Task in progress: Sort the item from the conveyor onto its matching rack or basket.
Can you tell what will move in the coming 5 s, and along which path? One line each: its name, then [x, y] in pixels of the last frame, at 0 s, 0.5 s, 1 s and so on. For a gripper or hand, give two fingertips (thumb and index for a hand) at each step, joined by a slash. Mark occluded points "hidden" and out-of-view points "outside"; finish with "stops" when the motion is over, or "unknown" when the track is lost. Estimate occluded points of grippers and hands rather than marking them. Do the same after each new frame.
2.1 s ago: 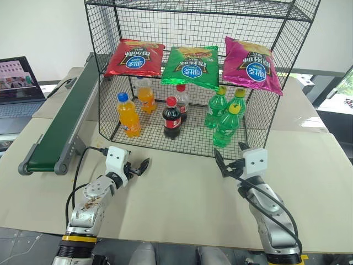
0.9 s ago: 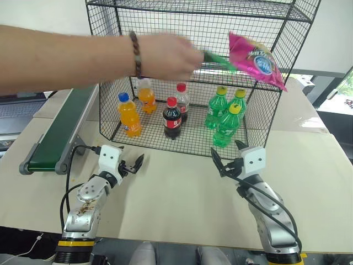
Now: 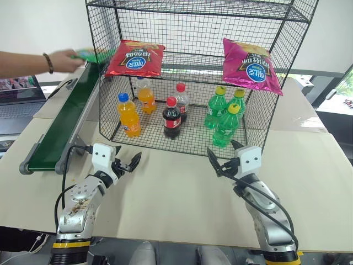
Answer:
green chip bag: [95, 55] [87, 73] [76, 87] [71, 101] [61, 118] [52, 136] [43, 153] [56, 150] [131, 96] [179, 73] [183, 73]
left gripper: [141, 152]/[121, 146] [139, 153]/[119, 147] [87, 144]/[72, 151] [18, 168]/[26, 187] [26, 164]/[36, 181] [24, 165]/[32, 180] [25, 170]/[29, 180] [46, 150]/[47, 158] [131, 83]/[132, 92] [183, 59]/[184, 66] [184, 62]/[185, 68]
right gripper: [207, 147]/[231, 140] [206, 149]/[229, 140] [186, 149]/[204, 128] [167, 162]/[173, 128] [164, 167]/[168, 131] [165, 166]/[169, 130] [165, 164]/[170, 129] [170, 153]/[181, 123] [192, 126]/[217, 103] [206, 112]/[239, 93] [206, 109]/[240, 91]
human hand: [83, 61]/[77, 54] [71, 87]/[70, 76] outside outside outside outside outside outside outside outside outside

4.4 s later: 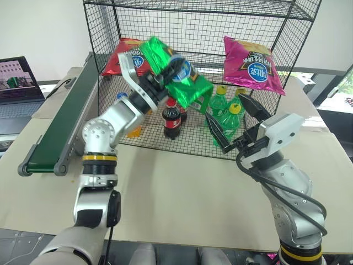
green chip bag: [178, 73] [182, 73] [186, 72] [186, 72] [190, 70] [194, 70] [198, 65] [191, 61] [183, 56] [194, 59] [200, 63]
pink chip bag: [253, 65] [254, 66] [255, 66] [256, 66] [258, 67] [259, 67] [258, 66] [258, 66] [261, 67] stops
left gripper: [183, 58]/[184, 65] [184, 61]/[185, 68] [185, 64]/[185, 71] [179, 68]/[181, 75] [176, 60]/[179, 69] [177, 59]/[180, 68] [189, 50]/[188, 62] [184, 45]/[183, 60] [176, 36]/[175, 58] [186, 41]/[183, 58] [195, 48]/[190, 54]
right gripper: [206, 112]/[239, 94] [206, 110]/[240, 92] [206, 107]/[241, 89] [206, 105]/[241, 88] [207, 105]/[241, 87] [207, 105]/[242, 86] [207, 105]/[243, 86] [208, 105]/[243, 86] [208, 104]/[243, 86] [208, 104]/[243, 85] [210, 102]/[247, 84]

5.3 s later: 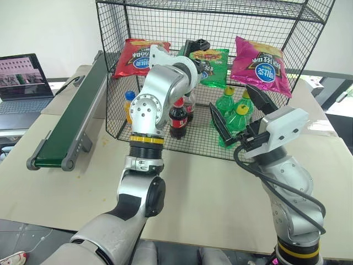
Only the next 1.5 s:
green chip bag: [202, 67] [198, 67] [196, 67] [194, 67]
left gripper: [209, 44]/[202, 49] [204, 74]/[200, 78] [186, 92]/[184, 97] [151, 152]/[132, 144]
right gripper: [210, 102]/[247, 84] [206, 108]/[239, 90] [204, 115]/[235, 97] [208, 127]/[238, 109]

